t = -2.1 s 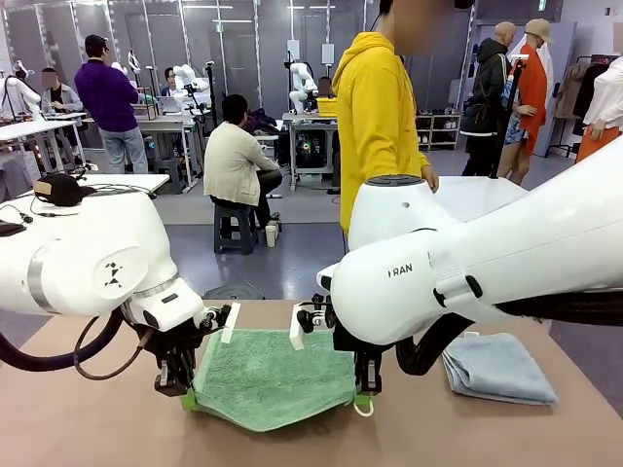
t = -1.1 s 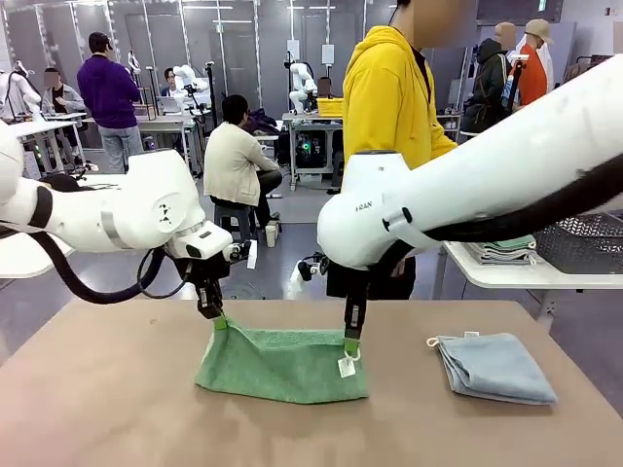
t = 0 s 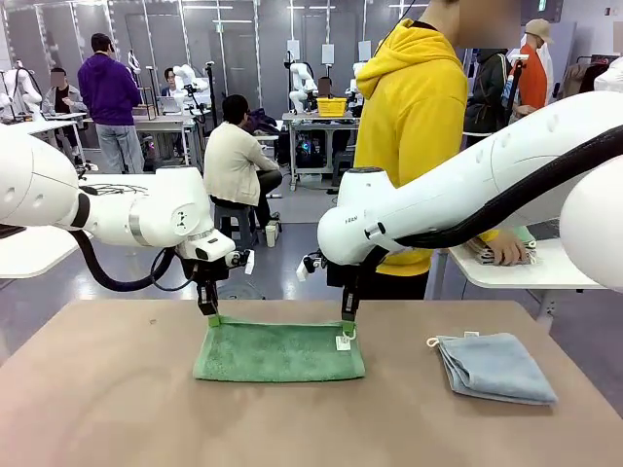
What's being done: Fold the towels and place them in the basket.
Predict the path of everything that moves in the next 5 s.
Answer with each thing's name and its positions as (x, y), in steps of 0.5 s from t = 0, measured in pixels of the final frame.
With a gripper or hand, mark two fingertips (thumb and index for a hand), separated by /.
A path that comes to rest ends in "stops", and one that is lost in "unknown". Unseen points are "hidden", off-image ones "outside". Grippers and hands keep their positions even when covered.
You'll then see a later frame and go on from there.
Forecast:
dark plastic basket: (530, 214) hidden hidden (489, 201) (489, 201) hidden (489, 201) hidden hidden hidden hidden
hand on the left: (520, 243)/(524, 260) (510, 237)/(512, 251) outside outside outside outside outside outside outside outside outside
robot's left gripper: (215, 321)/(215, 319) (214, 322)/(217, 302) (215, 314)/(218, 291) (213, 317)/(216, 292) (214, 316)/(217, 291) (203, 309)/(197, 287) (158, 315)/(140, 295) (116, 324)/(95, 302) stops
robot's right gripper: (349, 327)/(349, 329) (346, 307)/(340, 330) (349, 297)/(343, 323) (350, 297)/(344, 324) (350, 297)/(343, 323) (373, 267)/(353, 291) (378, 279)/(347, 297) (370, 310)/(331, 317) (370, 311)/(330, 317) (371, 331)/(330, 329) (367, 347)/(328, 340)

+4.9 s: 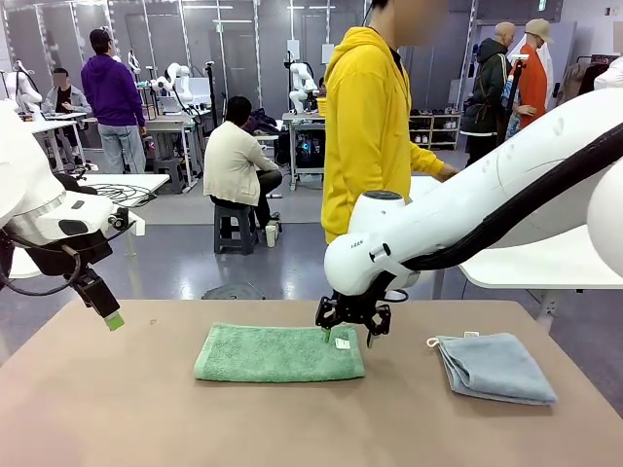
green towel: (279, 353) (279, 353) (279, 353) (279, 353) (285, 353) (296, 353) (308, 352) (328, 344) (320, 349) (315, 353) (315, 353)
hand on the left: outside outside (320, 277)/(316, 284) (317, 272)/(314, 279) (315, 266)/(312, 273) (313, 259)/(310, 266) (311, 253)/(308, 260) (295, 257)/(293, 264) (280, 257)/(277, 263) outside outside
hand on the right: (453, 179)/(464, 179) (458, 171)/(469, 168) outside outside outside outside outside (385, 254)/(388, 261) (377, 258)/(380, 265) stops
robot's right gripper: (368, 345)/(329, 338) (366, 350)/(327, 343) (363, 351)/(324, 344) (356, 352)/(328, 346) (344, 350)/(335, 348) (339, 349)/(336, 348) (369, 326)/(365, 326) (367, 291)/(364, 292) (322, 312)/(318, 313) (316, 330)/(300, 331) (308, 324)/(279, 325)

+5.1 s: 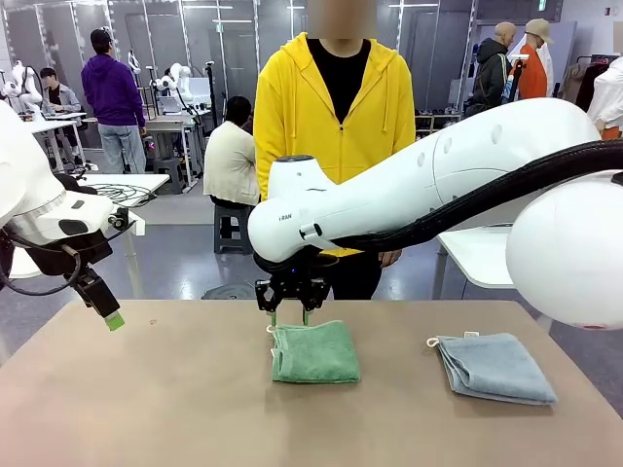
hand on the right: (380, 261)/(383, 268) (380, 262)/(382, 269) (380, 262)/(382, 269) (381, 261)/(383, 268) (381, 261)/(383, 268) (381, 261)/(384, 267) (385, 260)/(388, 266) (390, 258)/(393, 265) (392, 258)/(395, 265) outside outside
robot's right gripper: (309, 320)/(271, 321) (315, 316)/(275, 313) (311, 315)/(270, 313) (312, 315)/(271, 313) (312, 315)/(271, 313) (310, 312)/(269, 309) (348, 306)/(307, 292) (368, 337)/(334, 313) (364, 350)/(335, 324) (361, 358)/(333, 331) (350, 357)/(331, 338)

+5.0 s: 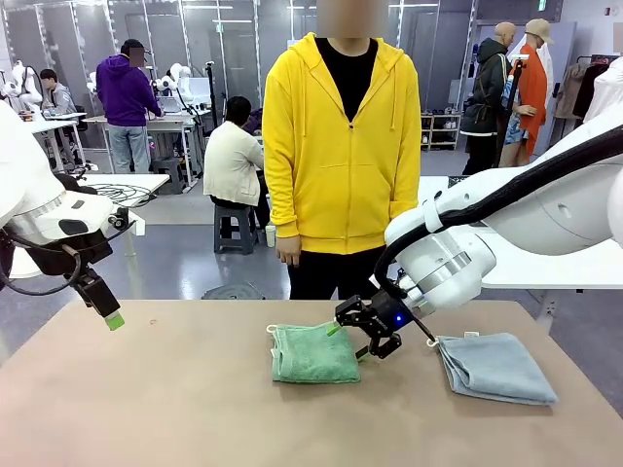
green towel: (315, 353) (310, 353) (307, 353) (306, 353) (314, 350) (357, 335) (413, 327) (455, 326) (474, 328) (479, 344) (483, 357)
hand on the left: (298, 261)/(295, 268) (299, 262)/(296, 269) (299, 263)/(296, 270) (299, 263)/(296, 270) (299, 264)/(296, 270) (300, 264)/(297, 270) (303, 263)/(300, 270) (310, 262)/(307, 269) (320, 262)/(318, 269) (322, 264)/(319, 272) (309, 273)/(306, 281)
hand on the right: outside outside outside outside outside (388, 258)/(391, 265) (392, 259)/(393, 266) (398, 261)/(400, 268) (406, 262)/(407, 269) (406, 263)/(408, 270) (394, 264)/(396, 270)
robot's right gripper: (350, 357)/(331, 338) (338, 353)/(328, 344) (331, 351)/(329, 349) (331, 352)/(329, 350) (332, 346)/(330, 344) (368, 314)/(366, 312) (423, 304)/(421, 303) (462, 299)/(460, 299) (489, 303)/(487, 302) (496, 328)/(495, 327) (512, 354)/(508, 353)

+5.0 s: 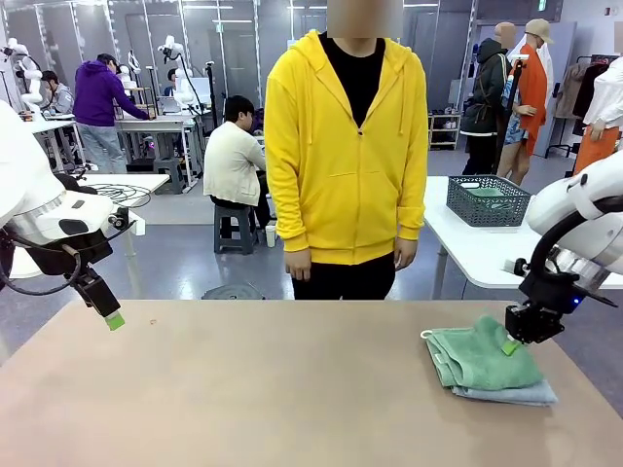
green towel: (483, 357) (484, 359) (484, 358) (484, 358) (484, 358) (484, 358) (484, 358) (494, 357) (502, 315) (485, 216) (482, 181)
light blue towel: (495, 370) (495, 372) (495, 372) (495, 372) (495, 372) (495, 372) (495, 372) (502, 373) (505, 332) (487, 226) (483, 189)
hand on the left: (309, 273)/(306, 281) (286, 281)/(283, 288) (276, 285)/(274, 292) (298, 280)/(295, 287) (325, 276)/(322, 283) (341, 277)/(338, 284) (391, 294)/(387, 311) (450, 324)/(442, 350) (485, 302)/(472, 321) (489, 221)/(481, 231) (475, 195)/(470, 202)
hand on the right: (394, 264)/(396, 270) (376, 267)/(378, 274) (373, 267)/(375, 274) (387, 265)/(389, 273) (405, 264)/(407, 272) (410, 265)/(412, 273) (408, 264)/(409, 272) (395, 256)/(395, 265) (407, 226)/(409, 233) (443, 182)/(452, 182) (467, 170)/(479, 171)
robot's left gripper: (117, 324)/(97, 302) (117, 324)/(97, 302) (117, 324)/(97, 302) (117, 324)/(97, 302) (117, 324)/(97, 302) (117, 324)/(97, 302) (113, 317)/(93, 296) (32, 241)/(27, 245) outside outside outside
robot's right gripper: (512, 354)/(508, 353) (533, 361)/(500, 354) (540, 341)/(502, 335) (539, 340)/(500, 335) (539, 340)/(500, 335) (539, 340)/(500, 335) (540, 317)/(502, 311) (593, 274)/(560, 258) outside outside outside

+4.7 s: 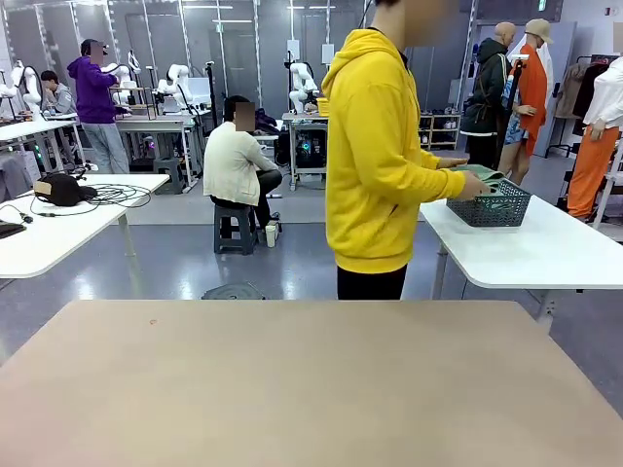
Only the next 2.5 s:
green towel: (479, 176) (485, 185) (486, 188) stops
light blue towel: (480, 184) (486, 193) (487, 195) stops
hand on the left: (491, 189)/(484, 196) (464, 198)/(460, 206) (455, 225)/(448, 233) (446, 252)/(435, 261) (432, 280)/(420, 288) (428, 284)/(418, 293)
hand on the right: (458, 164)/(469, 161) (474, 174)/(485, 178) (457, 183)/(462, 189) (439, 192)/(439, 201) outside outside

